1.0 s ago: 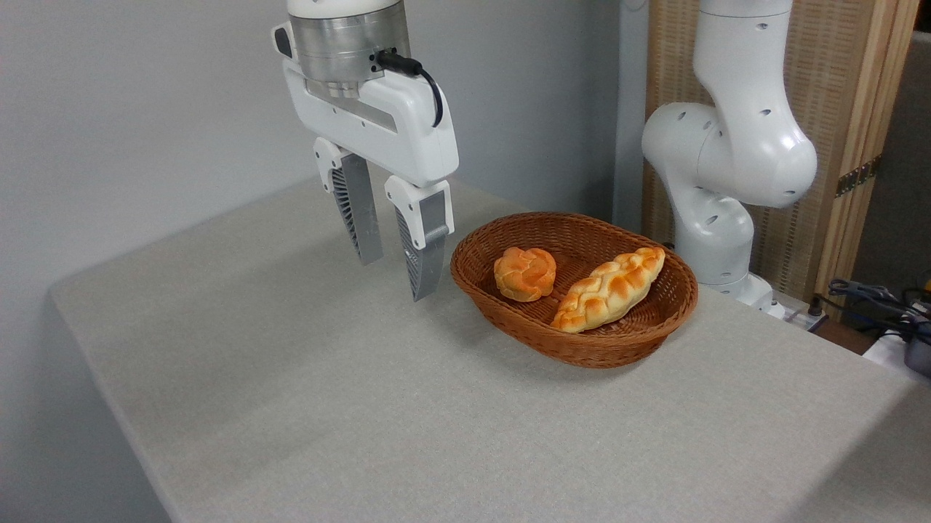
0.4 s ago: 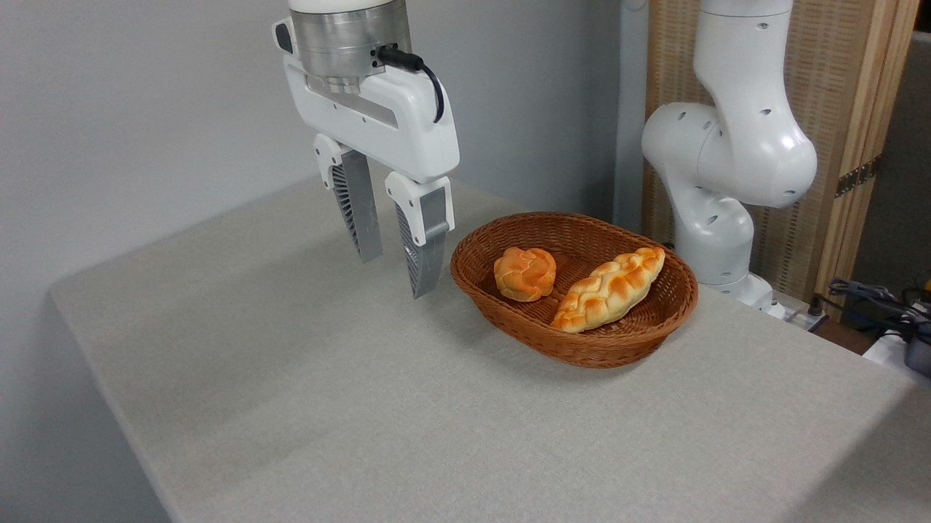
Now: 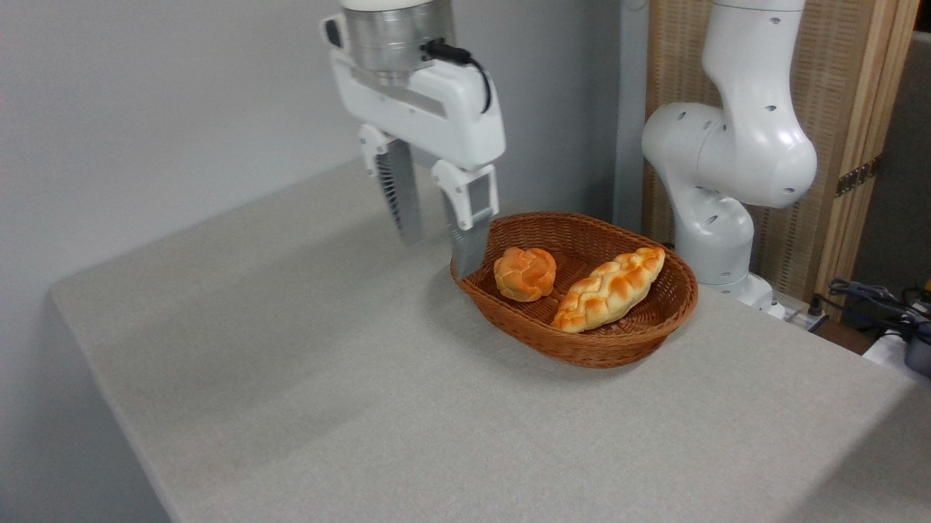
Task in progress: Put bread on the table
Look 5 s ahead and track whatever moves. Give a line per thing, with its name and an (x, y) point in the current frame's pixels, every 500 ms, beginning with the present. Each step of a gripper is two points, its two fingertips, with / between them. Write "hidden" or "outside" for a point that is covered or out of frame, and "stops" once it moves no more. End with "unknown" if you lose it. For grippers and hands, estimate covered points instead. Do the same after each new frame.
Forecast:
round bread roll: (525, 273) (525, 273) (525, 273) (525, 273) (525, 273) (525, 268) (525, 263) (525, 257) (500, 234) (367, 295) (340, 321)
robot gripper: (412, 244)/(467, 276) (474, 227)/(511, 257) (511, 235)/(540, 267) (512, 246)/(535, 277) (514, 257)/(533, 285) (517, 257)/(532, 282) (520, 256)/(532, 276) (523, 255)/(532, 270) (498, 232)/(509, 245) (367, 291)/(375, 307) (339, 318)/(346, 336)

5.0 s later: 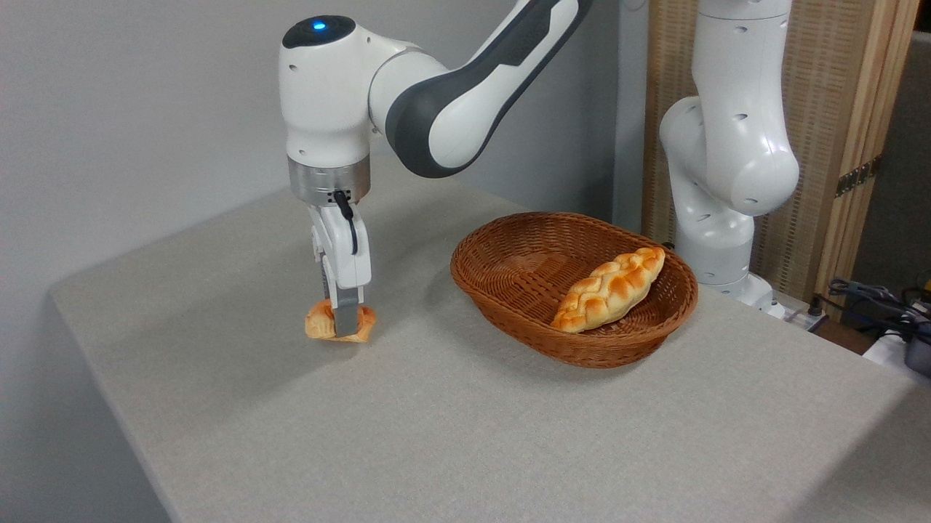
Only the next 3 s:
round bread roll: (340, 321) (335, 331) (329, 341) (323, 352) stops
robot gripper: (339, 318)/(346, 336) (345, 296)/(362, 323) (352, 274)/(377, 309) (358, 251)/(393, 296) (371, 248)/(415, 285) (376, 250)/(425, 283) (375, 254)/(426, 286)

